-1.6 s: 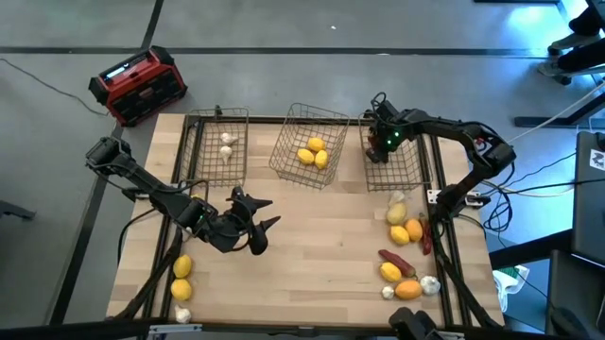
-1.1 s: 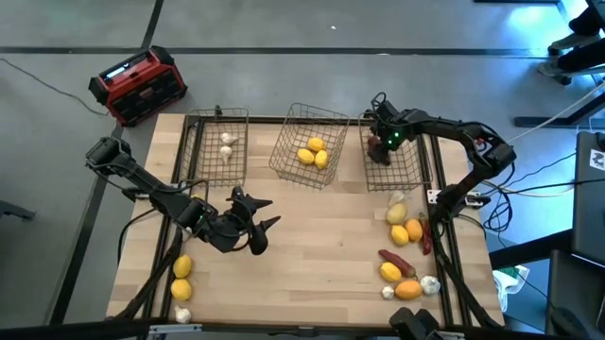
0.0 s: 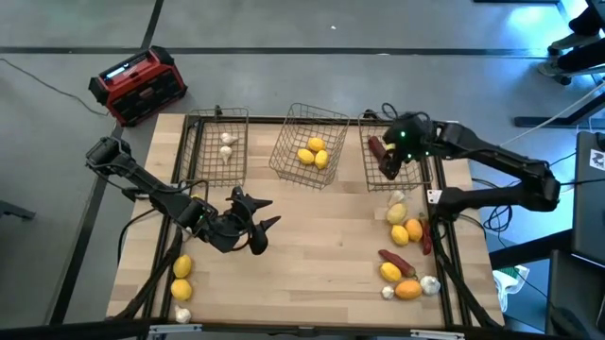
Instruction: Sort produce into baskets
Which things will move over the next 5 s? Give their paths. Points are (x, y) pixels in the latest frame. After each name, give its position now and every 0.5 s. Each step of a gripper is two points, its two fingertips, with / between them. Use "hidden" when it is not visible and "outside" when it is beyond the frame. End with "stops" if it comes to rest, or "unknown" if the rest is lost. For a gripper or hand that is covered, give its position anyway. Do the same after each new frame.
pale yellow pear: (397, 213) (397, 214) (396, 214) (395, 215) (395, 215) hidden hidden hidden (365, 228) stops
robot's right gripper: (379, 161)/(386, 153) (380, 180)/(387, 170) (388, 195)/(395, 184) (392, 203)/(406, 190) (392, 209)/(409, 198) (391, 217)/(406, 205) (391, 221)/(406, 209) (387, 219)/(402, 208) (363, 228)/(375, 215) (359, 231)/(362, 211) (365, 237)/(360, 216)

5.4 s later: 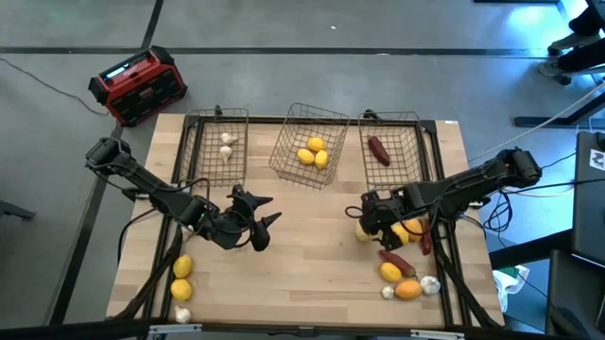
pale yellow pear: (366, 230) hidden hidden hidden hidden (320, 169) (313, 161) (309, 154) (309, 151) stops
robot's right gripper: (372, 240)/(363, 220) (372, 240)/(360, 222) (368, 238)/(358, 221) (363, 237)/(359, 224) (346, 219)/(343, 205) (318, 182)/(319, 167) (306, 165)/(309, 152) (303, 169)/(306, 157) (303, 165)/(307, 153) (309, 150)/(313, 140) (307, 153)/(312, 143)

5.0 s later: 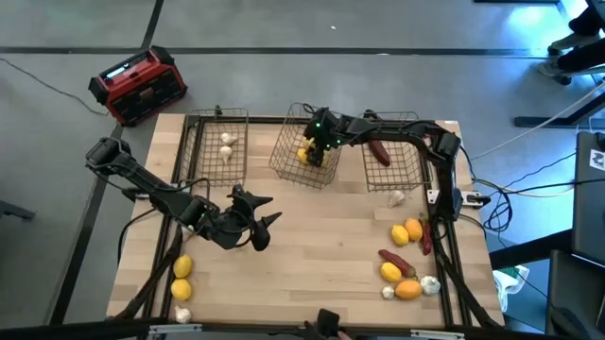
robot's left gripper: (274, 200)/(281, 213) (274, 199)/(282, 212) (274, 199)/(282, 212) (274, 199)/(282, 212) (273, 198)/(281, 212) (275, 217)/(279, 233) (260, 232)/(262, 249) (228, 236)/(235, 250) (198, 237)/(210, 246) (189, 236)/(201, 244) (181, 229)/(194, 236)
robot's right gripper: (307, 153)/(312, 143) (308, 150)/(313, 140) (307, 152)/(315, 136) (307, 136)/(316, 118) (312, 182)/(316, 159) (314, 222)/(315, 198) (312, 220)/(314, 196) stops

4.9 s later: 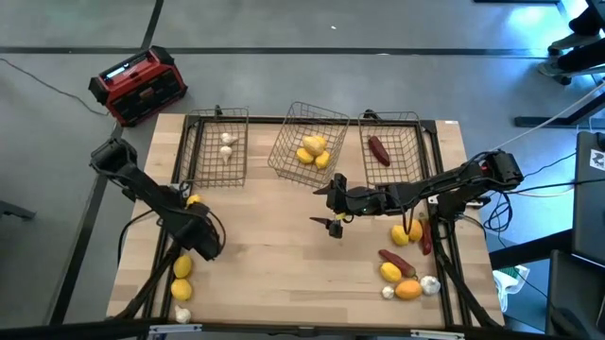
robot's left gripper: (182, 229)/(195, 236) (186, 230)/(199, 237) (195, 239)/(207, 246) (208, 244)/(216, 250) (235, 220)/(243, 227) (235, 171)/(243, 178) (218, 138)/(227, 143) (217, 136)/(226, 140) (221, 150)/(230, 154) (223, 157)/(232, 161) (220, 157)/(233, 161)

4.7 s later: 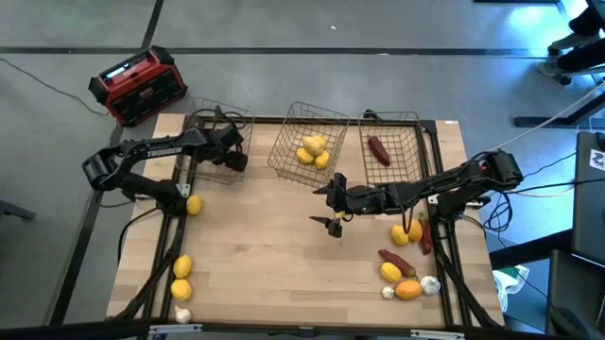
robot's left gripper: (221, 157)/(231, 161) (220, 156)/(234, 161) (221, 148)/(236, 153) (256, 157)/(266, 168) (274, 199)/(279, 215) (264, 231)/(268, 247) (227, 252)/(235, 266) (191, 257)/(204, 268) (181, 259)/(194, 272) (176, 261)/(188, 274) (180, 264)/(191, 277)

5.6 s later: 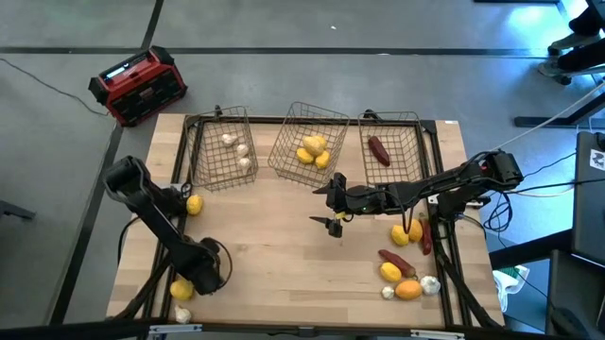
yellow lemon: hidden (226, 247) (248, 238) (276, 226) (295, 218) (295, 218) (296, 217) (298, 217) (297, 216) (297, 210) (297, 182)
robot's left gripper: (187, 263)/(194, 274) (221, 251)/(228, 262) (255, 238)/(260, 251) (280, 221)/(283, 235) (299, 212)/(303, 227) (298, 212)/(303, 226) (301, 210)/(305, 225) (301, 211)/(306, 225) (301, 208)/(306, 226) (276, 209)/(282, 227) (270, 217)/(278, 233)
robot's right gripper: (310, 217)/(313, 193) (309, 217)/(313, 193) (309, 220)/(311, 196) (305, 229)/(302, 204) (299, 237)/(294, 213) (297, 233)/(292, 210) (296, 230)/(292, 211) (295, 227)/(293, 215) (295, 226)/(293, 214) (295, 225)/(293, 214) (289, 197)/(290, 186)

